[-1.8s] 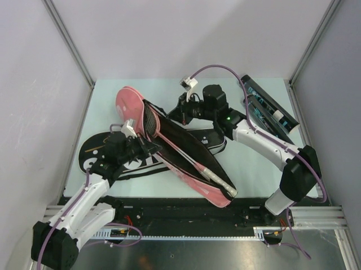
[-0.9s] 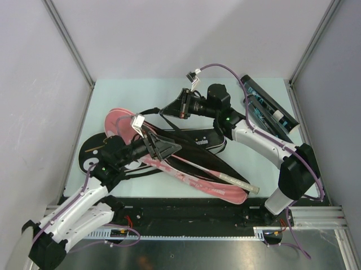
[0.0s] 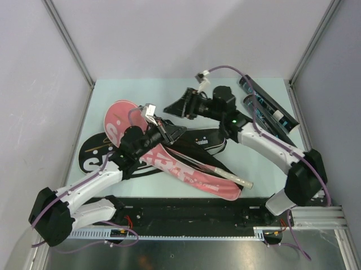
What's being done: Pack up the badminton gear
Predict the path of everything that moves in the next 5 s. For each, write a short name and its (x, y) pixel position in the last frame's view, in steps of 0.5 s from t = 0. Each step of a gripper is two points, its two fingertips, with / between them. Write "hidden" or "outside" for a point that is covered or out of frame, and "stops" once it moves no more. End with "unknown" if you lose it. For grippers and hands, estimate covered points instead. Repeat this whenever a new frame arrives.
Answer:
pink racket bag: (164, 150) (152, 146) (150, 146) (147, 145) (149, 133) (153, 117) (155, 109) (156, 116) (156, 122) (150, 123) (146, 129)
pink badminton racket: (171, 150) (160, 148) (156, 147) (152, 147) (154, 135) (158, 120) (160, 113) (159, 119) (158, 125) (155, 123) (154, 125)
second pink badminton racket: (166, 152) hidden hidden hidden hidden hidden (161, 111) (160, 118) (158, 124) (153, 124) (149, 129)
robot's left gripper: (185, 127)/(185, 127) (173, 114)/(173, 114) (166, 107)/(166, 107) (167, 109)/(167, 109) (170, 110)/(170, 110) (184, 111)/(184, 111) (179, 107)/(179, 107) (173, 111)/(173, 111) (178, 116)/(178, 116) (186, 122)/(186, 122) (186, 121)/(186, 121)
robot's right gripper: (165, 109)/(171, 110) (211, 141)/(222, 139) (226, 152)/(240, 155) (232, 147)/(239, 155) (227, 147)/(229, 150) (209, 160)/(212, 161) (201, 164)/(209, 162) (205, 162)/(212, 159) (192, 180)/(194, 178) (193, 176)/(202, 170) (197, 173)/(207, 167)

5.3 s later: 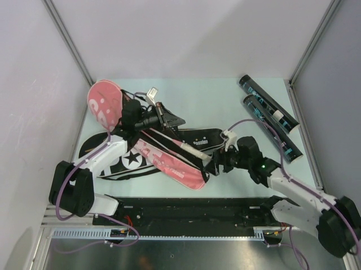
pink racket bag: (144, 135) (150, 137) (153, 142) (153, 142) (155, 140) (155, 136) (155, 134) (156, 133) (160, 133) (164, 135) (167, 137)
pink badminton racket: (154, 129) (160, 132) (159, 142) (159, 142) (161, 139) (161, 136) (161, 135) (164, 135) (168, 137) (172, 139) (176, 142)
robot's left gripper: (185, 122)/(185, 122) (185, 122)/(185, 122) (186, 123)/(186, 123) (186, 124)/(186, 124) (177, 127)/(183, 129) (189, 142)/(193, 155) (195, 149)/(195, 149) (191, 153)/(191, 153) (188, 150)/(188, 150) (188, 151)/(188, 151) (185, 153)/(187, 153)
robot's right gripper: (204, 168)/(215, 162) (207, 171)/(218, 163) (206, 165)/(217, 160) (187, 167)/(189, 163) (191, 154)/(191, 154) (191, 147)/(191, 147) (200, 143)/(200, 143) (210, 151)/(210, 151) (222, 176)/(222, 176) (215, 189)/(218, 190) (204, 183)/(216, 184)

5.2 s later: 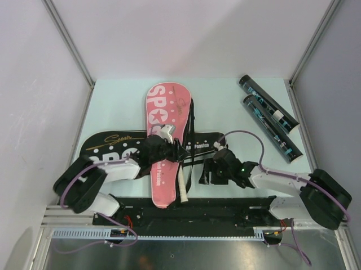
pink racket bag: (168, 137) (168, 137) (169, 137) (169, 137) (169, 137) (170, 137) (173, 133) (174, 130) stops
pink badminton racket: (177, 143) (177, 143) (177, 143) (177, 143) (176, 143) (176, 141) (176, 135) (175, 132) stops
robot's left gripper: (184, 151)/(189, 152) (170, 148)/(177, 151) (159, 160)/(168, 159) (161, 161)/(168, 160) (164, 159)/(170, 160) (171, 157)/(179, 160) (183, 139)/(189, 143) (191, 139)/(195, 142) (183, 138)/(190, 143) (195, 141)/(195, 141) (195, 141)/(195, 141)
robot's right gripper: (200, 182)/(211, 182) (188, 182)/(198, 180) (178, 182)/(185, 178) (180, 175)/(190, 172) (181, 165)/(189, 166) (184, 156)/(184, 156) (184, 134)/(184, 134) (183, 122)/(183, 122) (184, 118)/(184, 118) (182, 116)/(185, 116) (201, 136)/(210, 138)

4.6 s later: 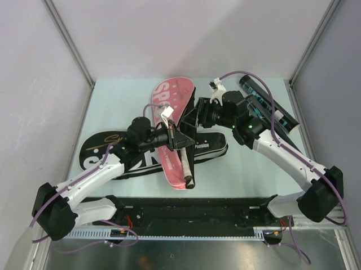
pink racket bag: (175, 129) (173, 129) (168, 126) (163, 123) (161, 120) (161, 118) (161, 116) (164, 123) (167, 130) stops
pink badminton racket: (178, 130) (176, 131) (172, 127) (169, 124) (166, 121) (165, 118) (163, 115) (169, 125) (174, 135) stops
second pink badminton racket: (178, 132) (176, 133) (172, 130) (167, 126) (165, 123) (163, 120) (162, 117) hidden hidden (170, 137) (170, 137)
robot's left gripper: (194, 141)/(194, 141) (195, 142)/(195, 142) (195, 142)/(195, 142) (191, 145)/(191, 145) (192, 155)/(192, 155) (190, 159)/(190, 159) (190, 162)/(190, 162) (179, 160)/(179, 160) (177, 154)/(177, 154) (180, 154)/(180, 154) (180, 154)/(180, 154)
robot's right gripper: (183, 119)/(191, 118) (194, 144)/(201, 146) (174, 149)/(179, 152) (177, 148)/(177, 149) (168, 142)/(169, 142) (168, 144)/(169, 145) (166, 140)/(167, 140) (172, 142)/(173, 142) (186, 130)/(194, 131) (195, 108)/(202, 110) (185, 112)/(191, 114)

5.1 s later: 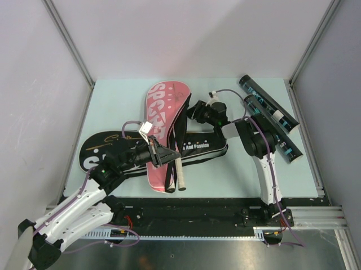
pink racket bag: (167, 130) (169, 132) (188, 136) (192, 139) (193, 139) (193, 140) (193, 140) stops
pink badminton racket: (174, 137) (175, 134) (190, 134) (195, 138) (197, 138) (197, 139) (196, 139) stops
second pink badminton racket: (170, 137) (171, 135) (192, 135) (197, 140) (198, 140) (198, 140) stops
robot's left gripper: (180, 154)/(180, 154) (176, 153)/(176, 153) (174, 160)/(174, 160) (171, 161)/(174, 162) (180, 114)/(193, 118) (197, 115)/(204, 118) (196, 113)/(203, 116) (197, 111)/(197, 111) (178, 107)/(179, 107) (178, 96)/(190, 100) (195, 108)/(197, 108)
robot's right gripper: (184, 112)/(190, 114) (185, 106)/(185, 106) (201, 96)/(201, 96) (210, 108)/(210, 108) (211, 109)/(211, 109) (210, 109)/(210, 109) stops

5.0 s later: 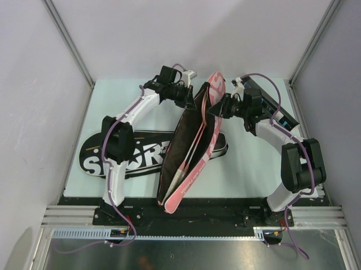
pink racket bag: (191, 142) (191, 142) (191, 142) (191, 143) (191, 144) (191, 147) (187, 143) (174, 127) (165, 113) (168, 108) (170, 103)
robot's left gripper: (196, 108)/(196, 108) (199, 109)/(199, 109) (200, 109)/(200, 109) (201, 109)/(201, 109) (203, 108)/(203, 108) (198, 83)/(210, 85) (209, 93)/(215, 93) (183, 71)/(183, 71) (127, 66)/(127, 66) (121, 73)/(121, 73) (124, 66)/(124, 66)
robot's right gripper: (208, 110)/(209, 110) (211, 91)/(214, 93) (212, 86)/(213, 88) (212, 85)/(212, 85) (204, 97)/(204, 97) (205, 103)/(205, 103) (205, 104)/(205, 104) (185, 116)/(185, 116) (191, 156)/(191, 156) (203, 162)/(203, 162) (225, 140)/(225, 140)

